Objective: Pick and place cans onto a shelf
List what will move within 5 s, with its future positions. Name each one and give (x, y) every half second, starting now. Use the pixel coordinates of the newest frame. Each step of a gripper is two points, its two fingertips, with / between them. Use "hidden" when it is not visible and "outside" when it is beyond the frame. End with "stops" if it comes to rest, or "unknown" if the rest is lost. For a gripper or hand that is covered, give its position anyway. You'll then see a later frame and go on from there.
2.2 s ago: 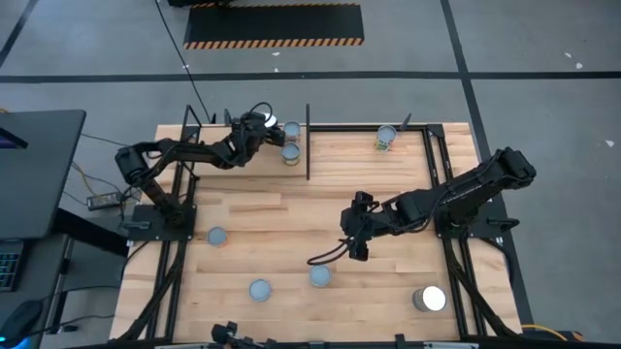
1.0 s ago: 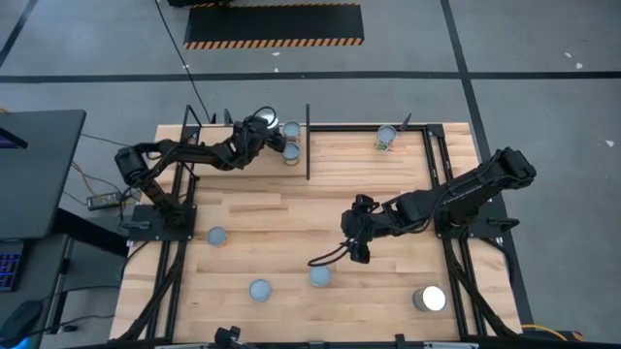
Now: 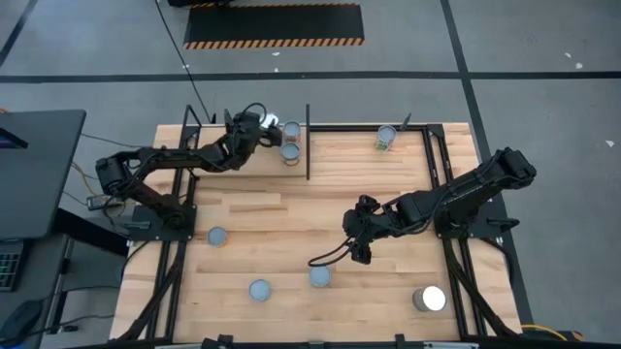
robot's left gripper: (254, 115)/(274, 119) (248, 112)/(266, 116) (249, 115)/(266, 118) (252, 115)/(268, 118) (251, 116)/(268, 120) (252, 111)/(269, 118) (262, 152)/(273, 168) (273, 191)/(278, 211) (271, 196)/(275, 216) stops
robot's right gripper: (344, 244)/(347, 222) (342, 243)/(345, 220) (341, 240)/(345, 218) (338, 237)/(341, 214) (338, 237)/(341, 214) (344, 235)/(348, 212) (398, 281)/(406, 258) (428, 301)/(448, 284) stops

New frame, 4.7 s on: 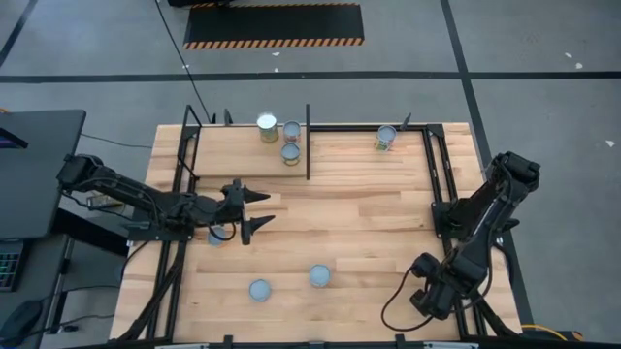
large can with blue and yellow label: hidden hidden hidden (379, 244) (320, 214) (306, 217) (308, 219) (305, 222) (299, 221) stops
robot's left gripper: (271, 197)/(275, 216) (270, 198)/(275, 218) (270, 200)/(274, 220) (271, 199)/(274, 219) (249, 192)/(254, 212) (239, 191)/(244, 210) (247, 193)/(252, 212) (260, 202)/(262, 223) (282, 197)/(284, 218) (292, 203)/(292, 221) (297, 202)/(298, 228)
robot's right gripper: (427, 304)/(447, 287) (424, 303)/(445, 288) (429, 307)/(446, 293) (373, 245)/(384, 228) (328, 225)/(328, 205) (314, 233)/(311, 211) (333, 226)/(334, 204) (307, 224)/(308, 209) (320, 229)/(320, 213) (331, 243)/(331, 227) (330, 243)/(331, 227)

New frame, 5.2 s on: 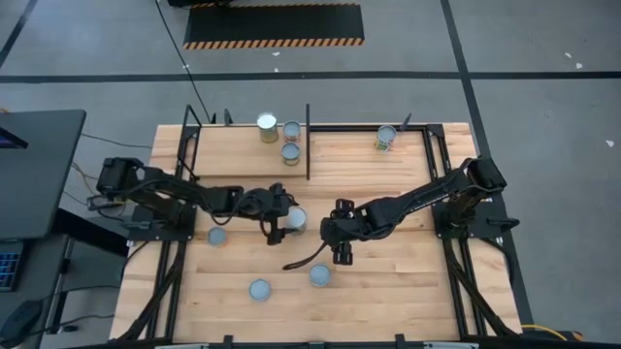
large can with blue and yellow label: (296, 220) (296, 220) (290, 210) (258, 165) (264, 153) stops
robot's left gripper: (299, 206)/(299, 230) (301, 207)/(301, 230) (294, 196)/(297, 215) (259, 152)/(268, 170) (266, 138)/(274, 154) (265, 136)/(275, 152) (266, 137)/(275, 152) (267, 138)/(277, 153) (267, 138)/(277, 154) (267, 137)/(278, 153) (271, 135)/(281, 152)

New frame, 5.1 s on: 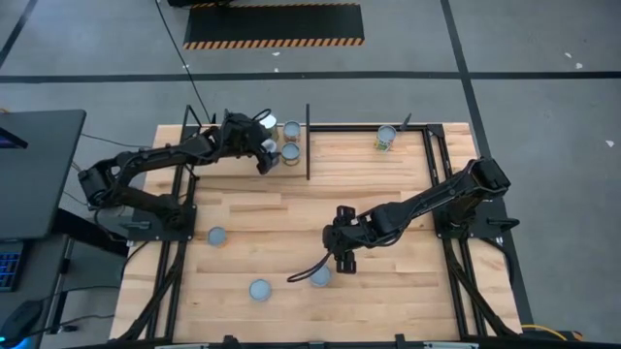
small can with reddish label: (320, 275) (320, 275) (313, 276) (301, 276) (305, 275) stops
robot's left gripper: (272, 136)/(281, 153) (268, 155)/(273, 175) (271, 224)/(269, 247) (281, 249)/(277, 275) (291, 259)/(289, 283) (303, 232)/(305, 255) (289, 255)/(287, 280) (295, 257)/(290, 282) (302, 259)/(295, 282) (311, 263)/(304, 287) (316, 265)/(309, 288)
robot's right gripper: (330, 252)/(331, 236) (336, 261)/(335, 245) (326, 276)/(325, 260) (313, 262)/(312, 246) (314, 260)/(314, 245) (324, 267)/(324, 252) (327, 276)/(327, 261) stops

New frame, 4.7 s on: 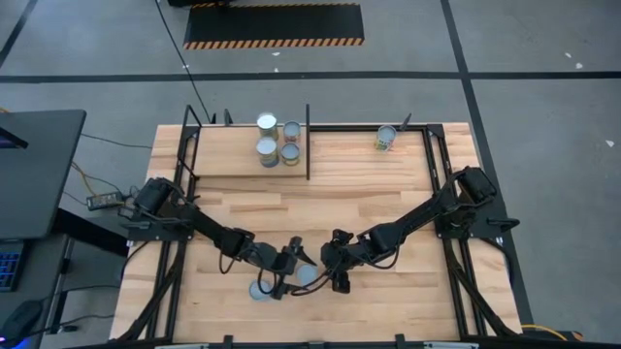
small can with reddish label: (307, 274) (305, 268) (278, 223) (256, 187) (248, 173) (240, 158) (239, 155) stops
robot's left gripper: (316, 266)/(309, 290) (315, 262)/(311, 281) (287, 216)/(288, 236) (240, 151)/(251, 166) (239, 147)/(249, 160) (238, 145)/(247, 158) (238, 143)/(248, 157) (242, 142)/(251, 157) (243, 144)/(252, 158) (242, 141)/(252, 158) (239, 137)/(250, 154)

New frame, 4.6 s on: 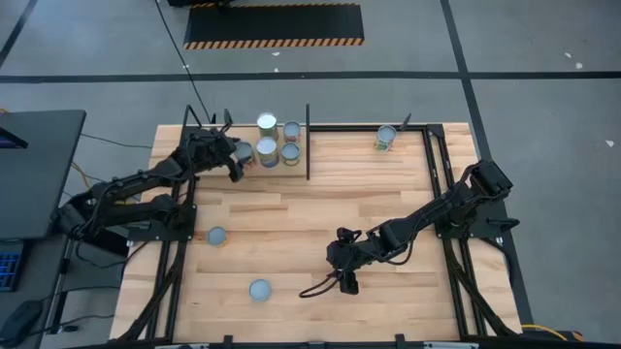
small can with green and white label: (385, 138) (385, 138) (385, 138) (385, 138) (384, 139) (384, 139) (383, 140) hidden hidden (296, 207) (295, 208)
robot's left gripper: (241, 140)/(251, 157) (239, 136)/(250, 153) (238, 131)/(251, 148) (248, 142)/(254, 160) (253, 154)/(256, 173) (253, 158)/(257, 177) (253, 157)/(257, 176) (251, 150)/(257, 169) (248, 148)/(256, 167) (256, 169)/(260, 189) (258, 200)/(263, 221)
robot's right gripper: (328, 276)/(327, 261) (328, 276)/(327, 261) (330, 269)/(329, 252) (347, 175)/(357, 160) (376, 128)/(398, 125) (377, 132)/(397, 131) (365, 140)/(381, 136) (324, 182)/(339, 173) (290, 205)/(304, 195) (288, 208)/(305, 191) (313, 204)/(328, 187)

